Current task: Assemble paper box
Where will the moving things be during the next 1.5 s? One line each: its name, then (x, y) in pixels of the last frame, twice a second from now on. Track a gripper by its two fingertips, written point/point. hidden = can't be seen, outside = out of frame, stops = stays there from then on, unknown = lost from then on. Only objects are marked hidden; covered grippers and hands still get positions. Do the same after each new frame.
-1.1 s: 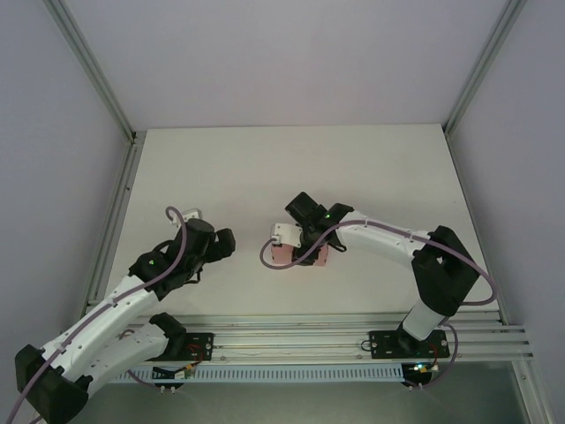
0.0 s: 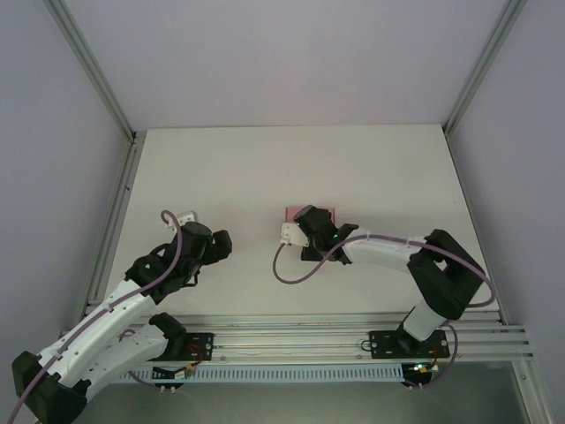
robot's left gripper: (188, 244)/(221, 236) (174, 226)/(207, 216) (159, 224)/(188, 213) (172, 213)/(202, 208)
robot's right gripper: (309, 244)/(312, 214) (349, 190)/(380, 183) (382, 211)/(413, 215) (378, 198)/(407, 203)

